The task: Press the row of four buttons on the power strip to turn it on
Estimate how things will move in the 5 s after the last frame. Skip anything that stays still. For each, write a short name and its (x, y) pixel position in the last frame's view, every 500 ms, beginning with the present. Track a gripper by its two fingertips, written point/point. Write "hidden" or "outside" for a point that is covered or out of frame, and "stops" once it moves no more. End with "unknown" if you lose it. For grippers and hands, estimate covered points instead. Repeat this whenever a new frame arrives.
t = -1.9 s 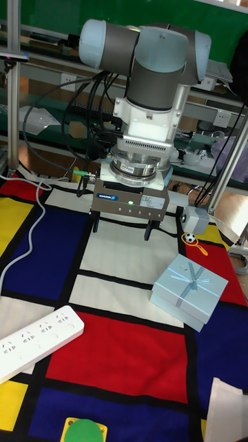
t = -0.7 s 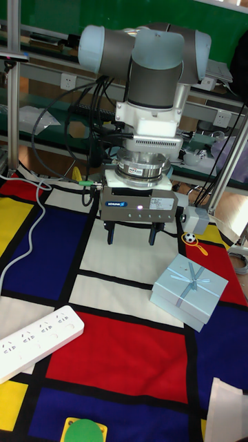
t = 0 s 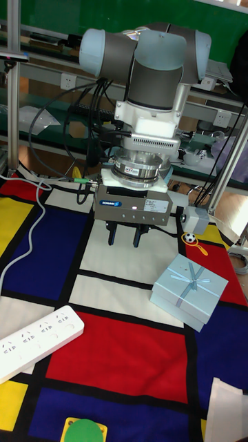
robot gripper: (110, 244)/(136, 246) (116, 244)/(127, 245) (121, 244)/(129, 244) (122, 244)/(129, 244) (120, 244)/(127, 244) (118, 245)/(125, 245) (119, 247)/(127, 247) (119, 249)/(129, 248) (118, 252)/(130, 251) (112, 260)/(124, 258) (88, 282)/(101, 279)

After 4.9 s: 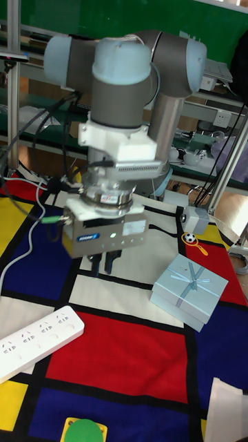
robot gripper: (95, 276)/(108, 273) (63, 304)/(73, 302) (43, 321)/(51, 319) (42, 321)/(53, 317) (43, 322)/(56, 316) (52, 324)/(67, 314) (61, 326)/(79, 313) (66, 326)/(85, 314) (69, 327)/(90, 316) (67, 329)/(91, 317) (57, 331)/(86, 320)

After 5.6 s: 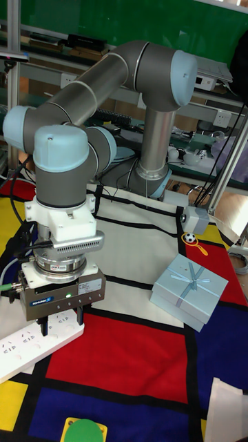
robot gripper: (45, 335)/(81, 324) (25, 342)/(62, 328) (13, 350)/(51, 334) (8, 357)/(46, 341) (5, 361)/(43, 345) (7, 360)/(45, 344) (9, 359)/(47, 343) (12, 359)/(49, 344) (14, 360)/(51, 344) stops

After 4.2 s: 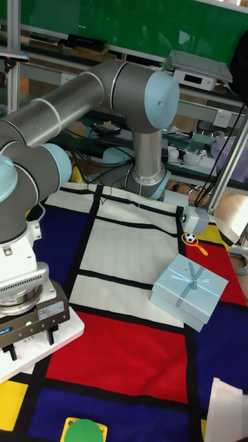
robot gripper: (14, 360)/(52, 344) (15, 360)/(52, 344) (15, 360)/(52, 345) (15, 361)/(54, 345) (14, 362)/(58, 344) (14, 362)/(61, 342) (15, 360)/(63, 341) (15, 361)/(63, 341) stops

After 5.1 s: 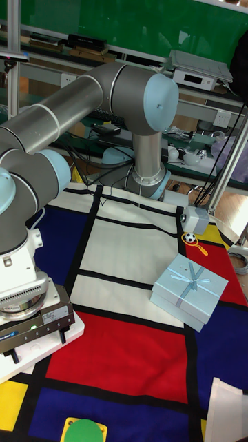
robot gripper: (17, 362)/(64, 343) (18, 362)/(65, 343) (19, 360)/(66, 340) (19, 351)/(66, 330) (22, 348)/(70, 328) (25, 345)/(73, 326) (28, 343)/(76, 324) (31, 346)/(78, 328) (33, 348)/(80, 330) (34, 348)/(81, 331) (35, 348)/(82, 331)

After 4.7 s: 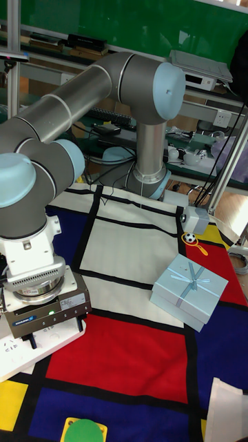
robot gripper: (34, 348)/(81, 331) (35, 348)/(82, 332) (36, 349)/(83, 332) (37, 350)/(83, 333) (37, 350)/(83, 333) (38, 350)/(83, 333) (38, 350)/(83, 333) (38, 347)/(84, 330) (39, 342)/(86, 325) (42, 339)/(88, 322) (47, 338)/(92, 322)

